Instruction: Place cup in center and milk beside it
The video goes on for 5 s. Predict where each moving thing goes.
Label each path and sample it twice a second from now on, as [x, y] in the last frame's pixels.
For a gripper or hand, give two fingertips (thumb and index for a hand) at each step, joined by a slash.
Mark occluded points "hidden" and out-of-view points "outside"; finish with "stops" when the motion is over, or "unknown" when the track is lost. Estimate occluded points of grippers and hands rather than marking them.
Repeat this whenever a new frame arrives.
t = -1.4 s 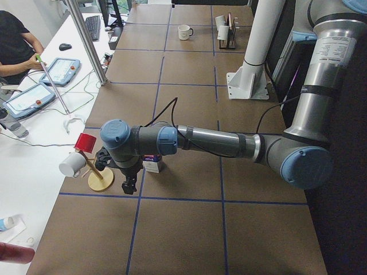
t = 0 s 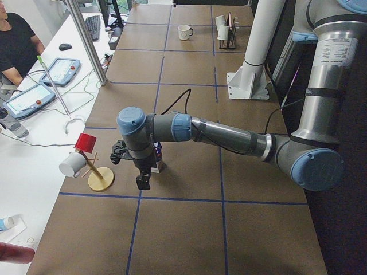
white mug with black handle: [185, 32] [185, 32] [185, 32] [184, 32] [182, 34] [179, 35] [174, 49] [166, 71] [167, 74] [168, 76] [169, 78]
robot's left gripper: [148, 188]/[154, 168] [147, 187]/[154, 168] [146, 186]/[153, 166] [146, 185]/[153, 166] [146, 184]/[153, 164] [146, 182]/[154, 163] [146, 181]/[153, 162] [145, 181]/[153, 161] [145, 181]/[152, 161] [145, 179]/[152, 160] [142, 157]/[148, 139]
robot's right gripper: [175, 9]/[173, 4] [175, 10]/[174, 6] [177, 17]/[176, 12] [181, 27]/[181, 23] [183, 31]/[182, 28] [180, 31]/[180, 31] [170, 48]/[170, 48] [166, 68]/[166, 68] [169, 74]/[169, 74] [169, 74]/[170, 74] [166, 57]/[169, 53]

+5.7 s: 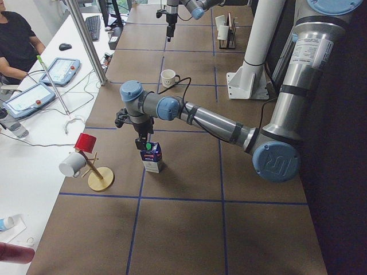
blue and white milk carton: [152, 158] [152, 158] [152, 158] [153, 135] [155, 103] [159, 85] [163, 81] stops
hand on the left: outside outside [38, 58]/[41, 64] [36, 59]/[38, 66] [33, 60]/[34, 68] [32, 61]/[33, 68] [34, 61]/[36, 68] [33, 61]/[34, 69] [29, 62]/[29, 70] outside outside
hand on the right: outside outside [33, 56]/[32, 60] [30, 56]/[30, 60] [26, 56]/[27, 61] [26, 57]/[27, 62] [30, 57]/[32, 62] [28, 57]/[31, 62] [23, 56]/[27, 62] outside outside
robot's left gripper: [146, 150]/[152, 134] [145, 156]/[151, 141] [149, 159]/[154, 145] [147, 143]/[150, 137] [151, 96]/[152, 91] [161, 77]/[161, 73] [166, 74]/[166, 70] [166, 74]/[166, 65] [163, 65]/[164, 54] [158, 75]/[161, 63] [147, 113]/[154, 100]
robot's right gripper: [169, 43]/[171, 39] [169, 43]/[172, 39] [169, 43]/[172, 39] [165, 34]/[168, 29] [165, 20]/[167, 16] [166, 19]/[168, 16] [166, 19]/[168, 16] [166, 19]/[168, 16] [166, 19]/[168, 16] [165, 15]/[167, 11] [165, 3]/outside

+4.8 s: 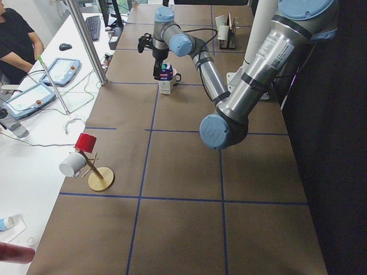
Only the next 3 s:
robot's left gripper: [151, 96]/[156, 84] [139, 139]/[149, 125] [138, 154]/[148, 138] [139, 156]/[149, 141] [139, 163]/[148, 147] stops
robot's right gripper: [164, 6]/[166, 3] outside stops

